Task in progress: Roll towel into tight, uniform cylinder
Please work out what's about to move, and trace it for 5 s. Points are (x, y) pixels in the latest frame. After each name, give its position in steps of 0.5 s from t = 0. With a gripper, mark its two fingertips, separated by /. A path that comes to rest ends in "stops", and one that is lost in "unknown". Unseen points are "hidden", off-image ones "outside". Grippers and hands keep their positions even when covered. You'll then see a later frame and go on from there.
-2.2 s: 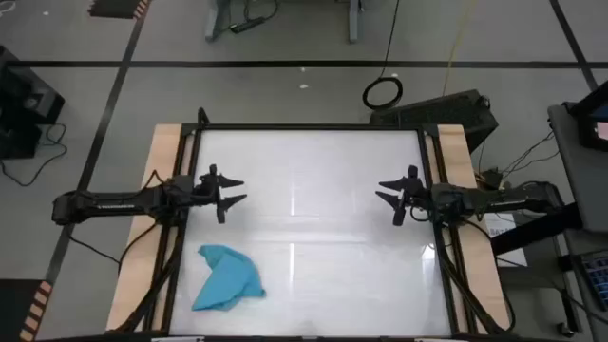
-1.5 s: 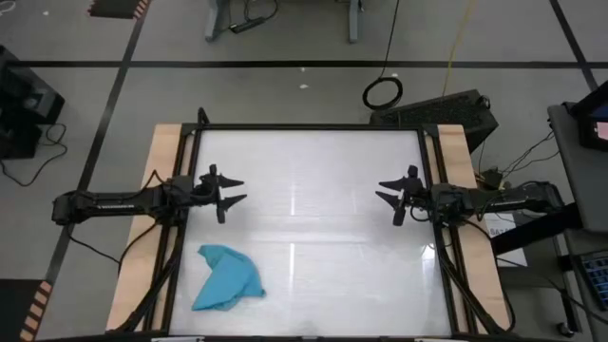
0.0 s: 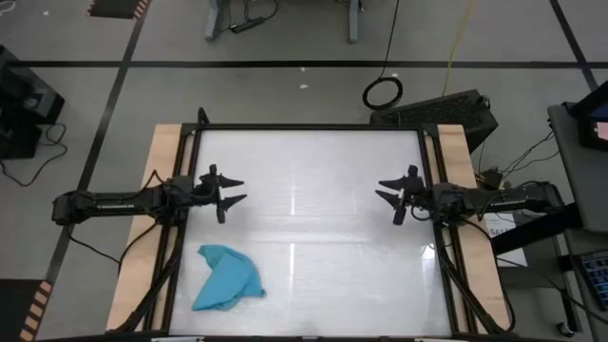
robot's right gripper: (375, 191)/(378, 183) (376, 193)/(376, 187) (373, 199)/(373, 193) (373, 207)/(369, 200) (335, 238)/(331, 229) (298, 284)/(293, 274) (280, 304)/(276, 294) (280, 309)/(275, 300) (282, 308)/(278, 298) (290, 299)/(285, 290) (291, 294)/(287, 285)

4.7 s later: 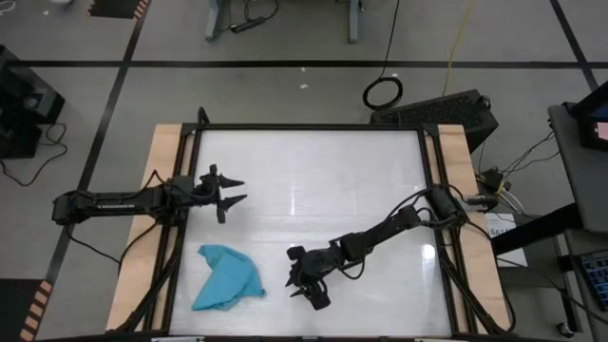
blue towel: (228, 278) (228, 278) (228, 278) (228, 278) (228, 278) (228, 278) (228, 278) (227, 278) (270, 269) (289, 237) (300, 218)
robot's left gripper: (245, 184)/(247, 197) (245, 184)/(247, 197) (232, 153)/(235, 164) (233, 161)/(239, 174) (256, 215)/(259, 229) (253, 238)/(251, 256) (251, 280)/(249, 299) (265, 290)/(263, 300) (273, 261)/(273, 261) (289, 215)/(289, 216) (320, 189)/(320, 189)
robot's right gripper: (290, 295)/(286, 286) (291, 294)/(287, 285) (292, 292)/(289, 283) (315, 271)/(312, 262) (337, 252)/(335, 242) (363, 249)/(361, 239) (365, 248)/(364, 239) (364, 249)/(363, 239) (363, 249)/(362, 239) (351, 247)/(349, 237) (339, 257)/(337, 247)

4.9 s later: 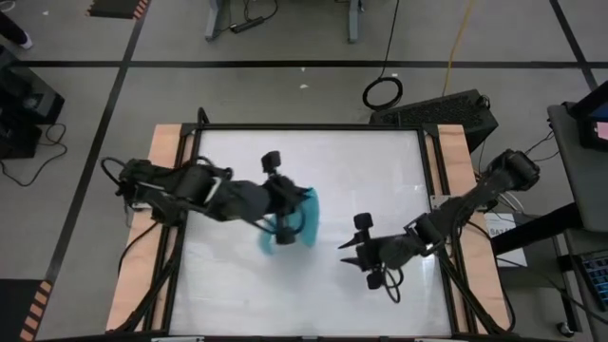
blue towel: (293, 219) (330, 213) (329, 213) (327, 214) (325, 215) stops
robot's left gripper: (316, 190)/(316, 190) (336, 190)/(336, 190) (333, 193)/(333, 194) (334, 193)/(335, 194) (335, 194)/(335, 194) (334, 195)/(335, 196) (334, 199)/(334, 200) (329, 205)/(329, 206) (333, 200)/(333, 201) (332, 192)/(333, 193) (332, 191)/(332, 192)
robot's right gripper: (341, 260)/(339, 249) (334, 241)/(335, 233) (337, 245)/(339, 237) (326, 253)/(326, 243) (320, 246)/(321, 237) stops

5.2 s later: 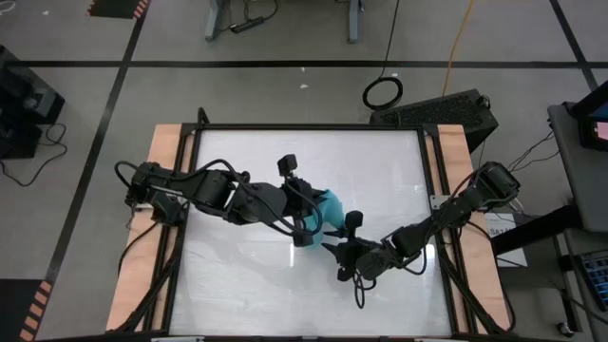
blue towel: (322, 218) (315, 224) (310, 228) (307, 228) (305, 231) (317, 227) (329, 228) (337, 234) (340, 239) stops
robot's left gripper: (331, 192)/(331, 192) (322, 202)/(322, 203) (320, 208)/(320, 208) (321, 210)/(321, 211) (316, 205)/(316, 206) (291, 174)/(291, 175) (294, 149)/(295, 149) (296, 193)/(305, 208) (300, 264)/(295, 280) (291, 265)/(286, 275) (282, 253)/(279, 258)
robot's right gripper: (322, 242)/(323, 233) (320, 243)/(322, 233) (309, 250)/(310, 240) (299, 242)/(301, 233) (300, 246)/(300, 246) (347, 263)/(347, 263) (361, 212)/(361, 212) (361, 257)/(361, 257) (365, 277)/(365, 277) stops

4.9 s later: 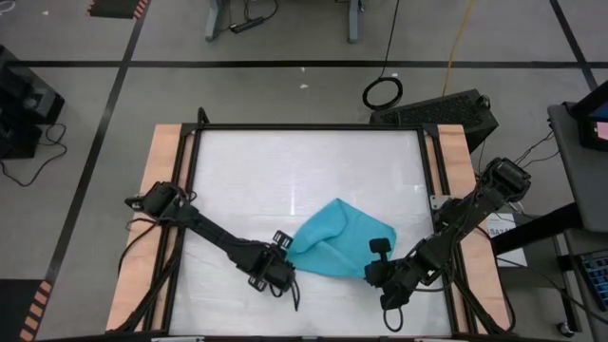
blue towel: (340, 240) (340, 240) (343, 246) (342, 250) (341, 254) (342, 258) (342, 261) (343, 263) stops
robot's left gripper: (283, 255)/(279, 261) (282, 253)/(281, 254) (282, 254)/(282, 254) (276, 251)/(276, 251) (270, 249)/(270, 249) (271, 246)/(271, 246) (272, 244)/(272, 244) (272, 244)/(272, 244) (272, 244)/(272, 244) (272, 244)/(272, 244) (269, 252)/(268, 255)
robot's right gripper: (364, 277)/(364, 277) (367, 277)/(367, 277) (368, 292)/(367, 278) (355, 288)/(355, 278) (358, 306)/(358, 300) (363, 318)/(362, 316) (358, 314)/(358, 301) (354, 325)/(354, 313) (354, 320)/(354, 311) (352, 322)/(352, 316) (360, 324)/(360, 324)

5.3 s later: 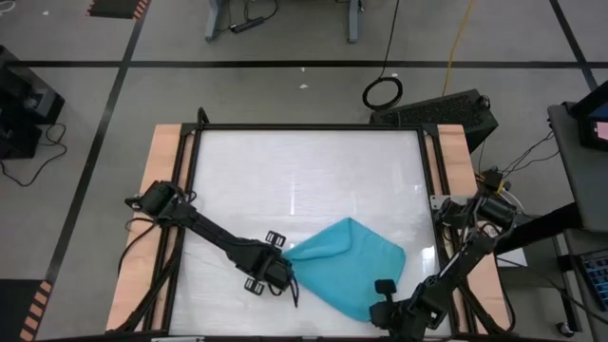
blue towel: (349, 267) (351, 266) (353, 267) (345, 247) (332, 214) (323, 199) (322, 209) (320, 238) (324, 235) (327, 231) (329, 229)
robot's left gripper: (275, 257)/(270, 268) (284, 247)/(280, 258) (289, 234)/(289, 235) (291, 242)/(291, 243) (284, 192)/(284, 192) (256, 122)/(257, 123) (261, 188)/(261, 188) (262, 243)/(262, 244) (269, 224)/(269, 224) (286, 193)/(287, 194) (290, 184)/(290, 185)
robot's right gripper: (372, 320)/(372, 320) (374, 319)/(374, 319) (376, 321)/(376, 321) (377, 323)/(377, 323) (372, 273)/(372, 273) (386, 169)/(386, 169) (363, 233)/(363, 233) (355, 287)/(355, 287) (356, 282)/(356, 282) (365, 262)/(365, 262) (371, 249)/(371, 249)

